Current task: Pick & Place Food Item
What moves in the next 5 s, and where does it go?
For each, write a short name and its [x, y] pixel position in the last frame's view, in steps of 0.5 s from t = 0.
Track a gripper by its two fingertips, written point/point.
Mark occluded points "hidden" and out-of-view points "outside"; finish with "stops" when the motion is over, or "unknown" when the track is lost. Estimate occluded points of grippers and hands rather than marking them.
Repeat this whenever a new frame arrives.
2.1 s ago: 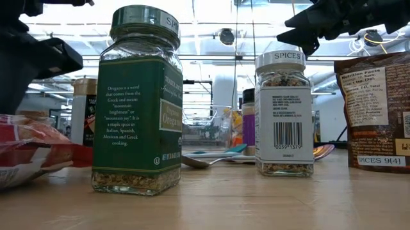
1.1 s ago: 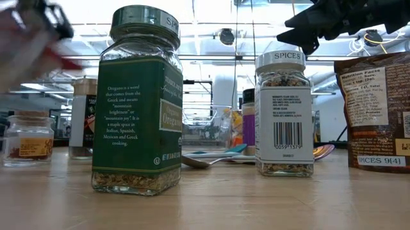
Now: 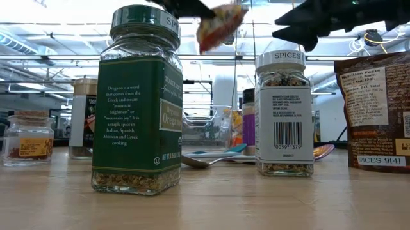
red snack packet: [221, 27] [233, 32] [230, 13] [228, 20] [226, 23] [237, 37] [254, 60] [262, 81] hidden hidden hidden
robot's left gripper: [216, 18]/[216, 18] [226, 14]/[226, 14] [221, 7]/[221, 7] [221, 10]/[221, 9] [221, 17]/[220, 16] [222, 27]/[222, 24] [206, 35]/[211, 33] [204, 40]/[210, 38] stops
robot's right gripper: [273, 22]/[273, 34] [260, 29]/[259, 38] outside/[254, 7] [242, 0]/[237, 10] [240, 7]/[238, 12] [240, 12]/[240, 12] [259, 41]/[259, 41] [271, 75]/[271, 75] [267, 98]/[267, 98] [267, 101]/[267, 101] [269, 94]/[269, 94]

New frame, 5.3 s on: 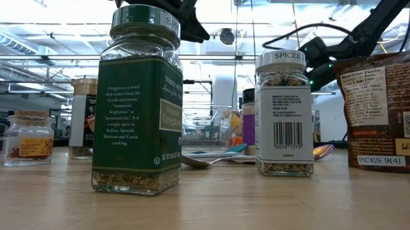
robot's left gripper: [204, 41]/[210, 38] [204, 41]/[210, 38] [204, 41]/[210, 38] [204, 41]/[210, 38] [204, 41]/[210, 38] [203, 42]/[209, 39] [204, 40]/[211, 36] [204, 41]/[211, 36] [204, 41]/[210, 37] [203, 43]/[211, 35] [215, 41]/[220, 23]
robot's right gripper: [271, 108]/[271, 108] [271, 115]/[271, 115] [274, 123]/[274, 123] [271, 113]/[272, 113] [268, 75]/[272, 78] [278, 64]/[278, 74] [285, 60]/[280, 70] [296, 46]/[289, 58] [308, 36]/[299, 48] stops

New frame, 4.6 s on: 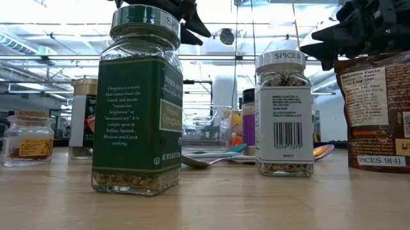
robot's left gripper: [204, 44]/[211, 36] [210, 47]/[214, 26] [160, 86]/[170, 72] [155, 103]/[163, 96] [153, 110]/[160, 106] [154, 109]/[158, 106] [166, 56]/[171, 48] [152, 54]/[157, 52] [139, 90]/[145, 88] [131, 110]/[139, 109] [128, 114]/[137, 114]

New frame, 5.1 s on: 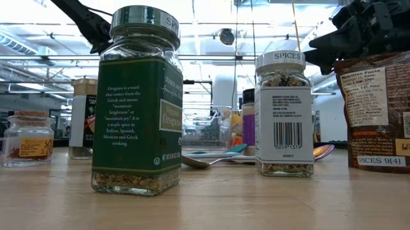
purple-label spice bottle: [254, 123] [254, 123] [254, 123] [254, 123] [254, 123] [254, 123] [254, 123] [254, 123] [254, 119] [255, 100] [255, 80]
robot's left gripper: [128, 114]/[137, 113] [128, 114]/[137, 114] [130, 120]/[139, 121] [125, 121]/[138, 122] [134, 105]/[148, 103] [168, 62]/[175, 52] [177, 45]/[182, 31] [184, 52]/[190, 39] [185, 52]/[191, 39] [185, 52]/[191, 39] [187, 51]/[193, 32]
robot's right gripper: [308, 42]/[300, 54] [308, 41]/[300, 53] [308, 42]/[300, 54] [308, 42]/[300, 54] [304, 50]/[297, 61] [302, 82]/[294, 89] [298, 100]/[288, 109] [278, 128]/[270, 133] [265, 146]/[256, 146] [262, 133]/[257, 133] [259, 94]/[257, 99]

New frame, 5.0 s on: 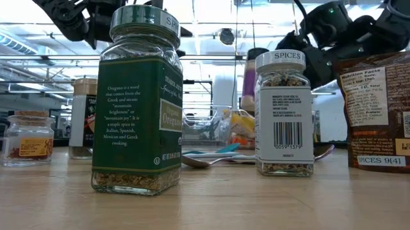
purple-label spice bottle: [255, 80] [259, 87] [259, 87] [259, 87] [258, 86] [258, 86] [257, 86] [257, 85] [244, 71] [225, 52] hidden
robot's left gripper: [187, 51]/[193, 32] [224, 41]/[232, 24] [252, 66]/[263, 54] [259, 68]/[267, 52] [260, 67]/[267, 50] [258, 70]/[266, 54] [256, 72]/[266, 57] [261, 72]/[270, 58] [258, 58]/[264, 48] [198, 34]/[206, 29] [153, 73]/[163, 70]
robot's right gripper: [259, 94]/[257, 99] [264, 101]/[262, 105] [265, 101]/[262, 106] [264, 100]/[262, 105] [263, 99]/[261, 104] [263, 98]/[261, 103] [262, 97]/[260, 102] [262, 97]/[260, 102] [262, 93]/[259, 101] [276, 82]/[271, 95] [275, 85]/[271, 96]

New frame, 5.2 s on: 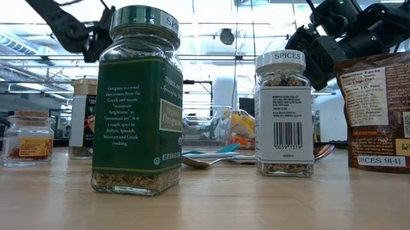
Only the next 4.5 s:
robot's left gripper: [146, 89]/[157, 86] [153, 110]/[163, 109] [157, 116]/[168, 115] [155, 117]/[170, 115] [160, 92]/[175, 91] [159, 57]/[172, 51] [160, 17]/outside [138, 52]/[136, 20] [99, 88]/[111, 67] [94, 102]/[106, 84]

